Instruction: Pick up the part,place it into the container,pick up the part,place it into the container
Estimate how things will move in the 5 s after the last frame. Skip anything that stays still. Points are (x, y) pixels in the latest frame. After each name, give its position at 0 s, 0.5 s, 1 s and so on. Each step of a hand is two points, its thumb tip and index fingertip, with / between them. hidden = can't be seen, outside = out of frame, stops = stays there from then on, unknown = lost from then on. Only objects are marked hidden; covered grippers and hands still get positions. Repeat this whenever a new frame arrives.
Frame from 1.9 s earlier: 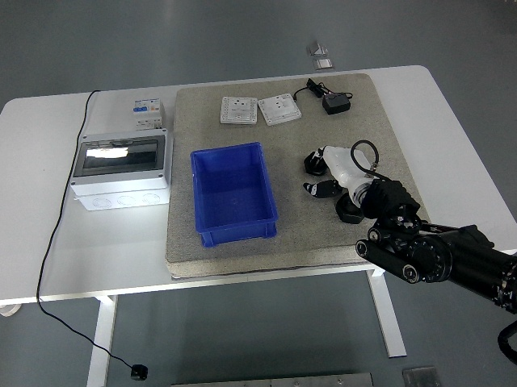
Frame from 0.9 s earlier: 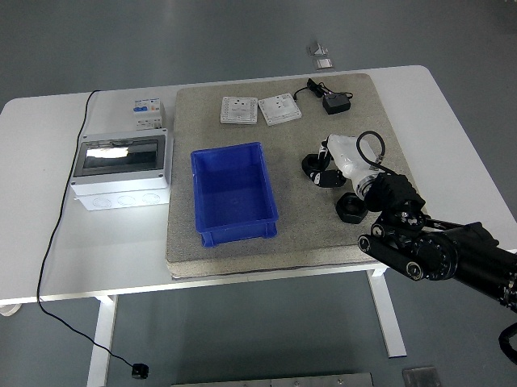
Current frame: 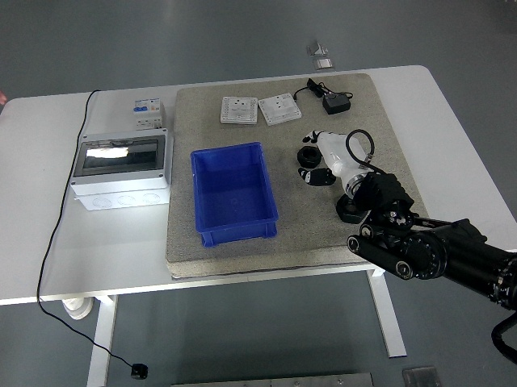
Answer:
small black hex nut: (309, 157) (309, 158) (311, 160) (309, 166) (310, 173) (310, 173) (311, 175) (317, 182) (322, 186) stops
large black hex nut: (352, 208) (352, 208) (353, 211) (354, 219) (355, 228) stops
blue plastic bin: (233, 193) (233, 193) (233, 197) (233, 205) (233, 212) stops
white table: (242, 183) (242, 183) (242, 186) (242, 193) (242, 200) stops
white and black robot hand: (299, 170)/(303, 140) (294, 181)/(301, 154) (295, 181)/(302, 153) (298, 173)/(308, 155) (301, 170)/(311, 148) (296, 179)/(305, 139) (298, 191)/(305, 162) (308, 186)/(306, 168) (318, 168)/(306, 156) (333, 156)/(326, 144) (306, 201)/(310, 151)
human hand on the left: outside (20, 281)/(1, 311) (19, 286)/(0, 315) (15, 295)/(0, 322) (11, 302)/(0, 327) outside outside outside outside outside outside
human hand on the right: (2, 103)/(7, 99) (79, 102)/(84, 91) (87, 105)/(97, 91) (88, 107)/(98, 94) (88, 110)/(96, 97) (86, 110)/(94, 98) outside outside outside outside outside

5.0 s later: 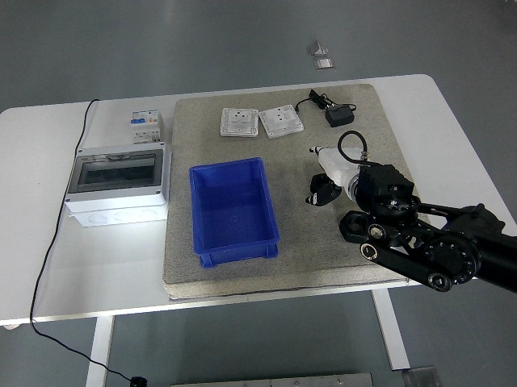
small black hex nut: (322, 186) (322, 187) (322, 178) (274, 172) (246, 183) (254, 200) stops
white and black robot hand: (306, 201)/(310, 151) (312, 199)/(312, 167) (315, 186)/(313, 164) (268, 184)/(261, 160) (241, 190)/(235, 150) (249, 192)/(248, 131) (334, 196)/(335, 151) (364, 230)/(359, 190) (361, 236)/(361, 194) (355, 244)/(355, 202) (353, 236)/(350, 201)

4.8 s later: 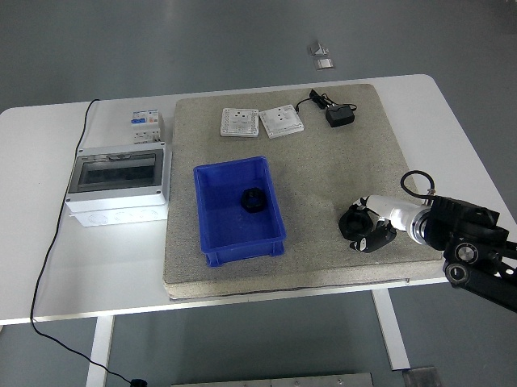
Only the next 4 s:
large black hex nut: (355, 225) (358, 206) (284, 162) (247, 171) (230, 183) (229, 187) stops
white and black robot hand: (351, 245)/(351, 208) (358, 223)/(349, 190) (284, 183)/(275, 143) (252, 192)/(231, 143) (225, 149)/(217, 75) (340, 125)/(355, 74) (343, 151)/(357, 132) (363, 134)/(370, 121) (386, 121)/(393, 107)

